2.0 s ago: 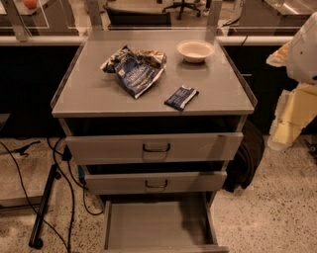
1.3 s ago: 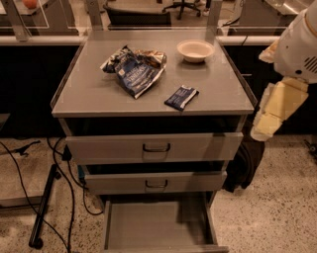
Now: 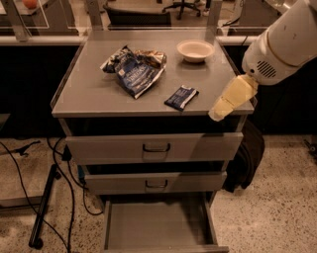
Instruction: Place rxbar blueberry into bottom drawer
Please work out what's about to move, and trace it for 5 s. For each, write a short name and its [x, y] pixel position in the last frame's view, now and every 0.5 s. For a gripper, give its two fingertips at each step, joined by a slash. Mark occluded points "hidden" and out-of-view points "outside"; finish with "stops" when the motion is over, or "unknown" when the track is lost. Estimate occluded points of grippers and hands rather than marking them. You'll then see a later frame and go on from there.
gripper with yellow fingers: [213, 118]/[246, 61] [211, 118]/[244, 62] [201, 119]/[234, 65] [190, 117]/[224, 68] [179, 115]/[213, 72] [170, 114]/[203, 74] [166, 114]/[197, 77] [165, 113]/[195, 78] [166, 112]/[194, 79] [167, 111]/[193, 81] [168, 110]/[193, 82]

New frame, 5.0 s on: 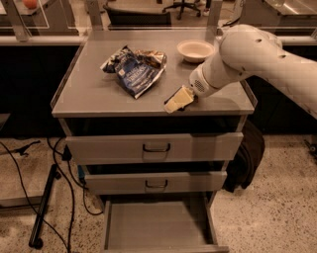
blue rxbar snack bar: [181, 98] [179, 98] [179, 98] [180, 97] [180, 97] [181, 97] [184, 95] [190, 94] [194, 97] [200, 102] [202, 121]
gripper with yellow fingers: [168, 110]/[193, 82] [168, 108]/[189, 84] [170, 106]/[187, 85] [171, 105]/[187, 85] [171, 105]/[187, 85] [172, 104]/[188, 84] [176, 103]/[191, 82] [184, 104]/[195, 81] [189, 108]/[197, 83] [195, 115]/[201, 88] [197, 134]/[203, 107]

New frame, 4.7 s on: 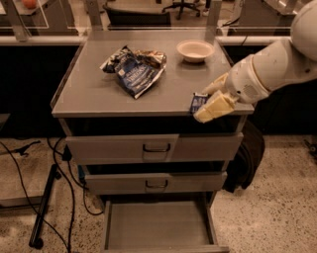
blue rxbar snack bar: [203, 105] [201, 129] [199, 145] [197, 158] [194, 173] [190, 188] [186, 197] [182, 205] [177, 211] [174, 216] [174, 221]
gripper with yellow fingers: [198, 119]/[203, 92] [197, 141]/[202, 115] [195, 158]/[200, 131] [193, 172]/[197, 144] [190, 186]/[194, 159] [186, 201]/[190, 174] [182, 211]/[187, 185] [178, 218]/[183, 193] [174, 223]/[179, 200] [170, 228]/[175, 205] [169, 233]/[175, 210]

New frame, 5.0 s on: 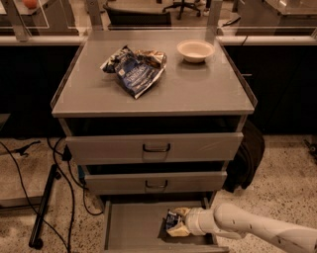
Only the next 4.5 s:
blue rxbar snack bar: [174, 221] [171, 226] [168, 229] [164, 230] [159, 230] [158, 228] [158, 227] [157, 226] stops
gripper with yellow fingers: [169, 233]/[175, 210] [167, 237]/[173, 215] [164, 239]/[169, 218] [161, 240]/[165, 219] [157, 239]/[161, 218] [156, 238]/[160, 217] [155, 236]/[159, 217] [155, 235]/[158, 216] [155, 234]/[159, 214] [155, 234]/[160, 212]

